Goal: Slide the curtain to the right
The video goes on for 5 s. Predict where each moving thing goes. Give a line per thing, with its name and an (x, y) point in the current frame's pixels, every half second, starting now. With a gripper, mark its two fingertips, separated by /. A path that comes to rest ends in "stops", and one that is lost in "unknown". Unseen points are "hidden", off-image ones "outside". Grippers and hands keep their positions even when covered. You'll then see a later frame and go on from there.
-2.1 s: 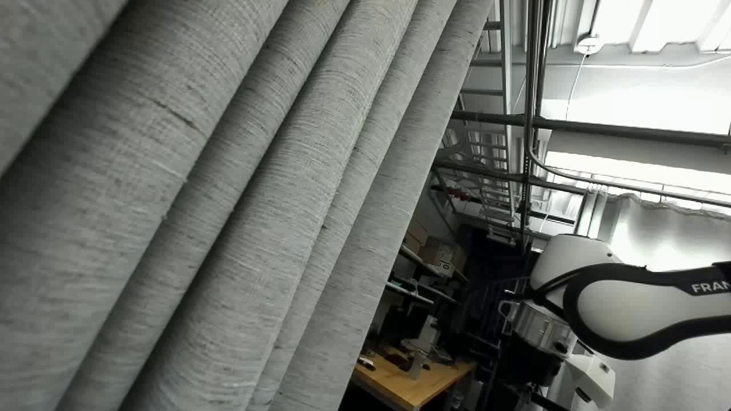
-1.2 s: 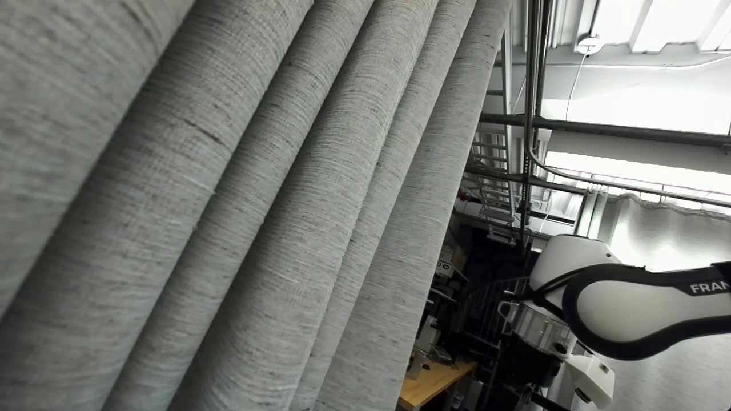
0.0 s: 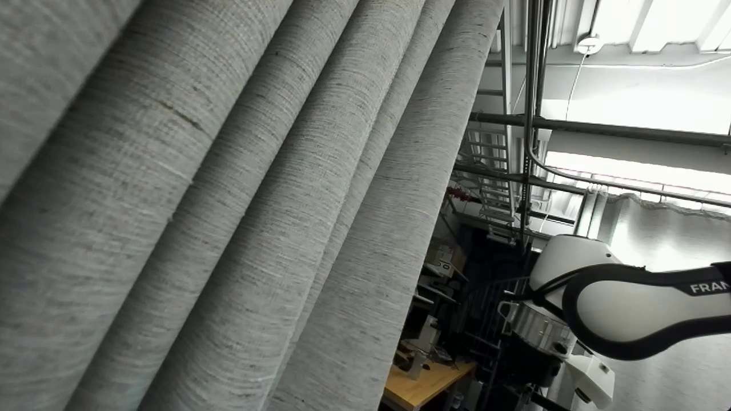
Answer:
gripper: outside outside (487, 396)/outside (447, 350)/(434, 361) (423, 323)/(411, 324) (429, 325)/(417, 327) (417, 314)/(407, 318) (395, 290)/(388, 288) (388, 246)/(383, 237) (386, 190)/(376, 175) (360, 170)/(351, 160)

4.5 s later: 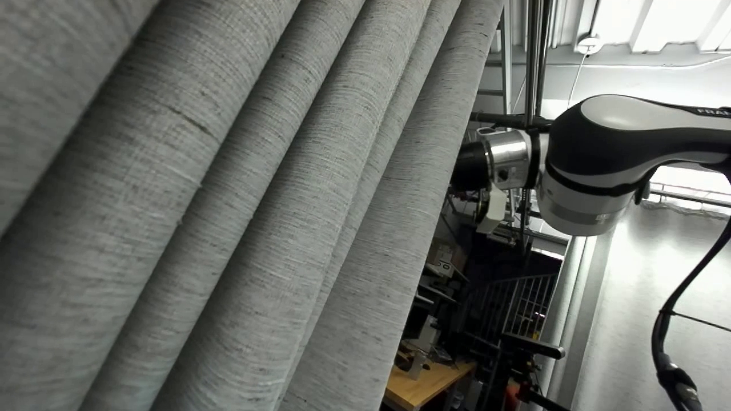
gray curtain: (222, 195) (217, 194) (213, 194) (213, 193) (226, 194) (242, 196) (254, 199) (266, 202) (266, 202) (252, 199) (239, 196)
gripper: (385, 188)/(375, 172) (359, 170)/(350, 160) (351, 175)/(351, 175) (387, 199)/(387, 199) (430, 225)/(430, 225) (460, 244)/(460, 243) (485, 253)/(485, 253) (514, 258)/(514, 258) (519, 261)/(518, 261) (476, 257)/(476, 257) (446, 251)/(446, 251)

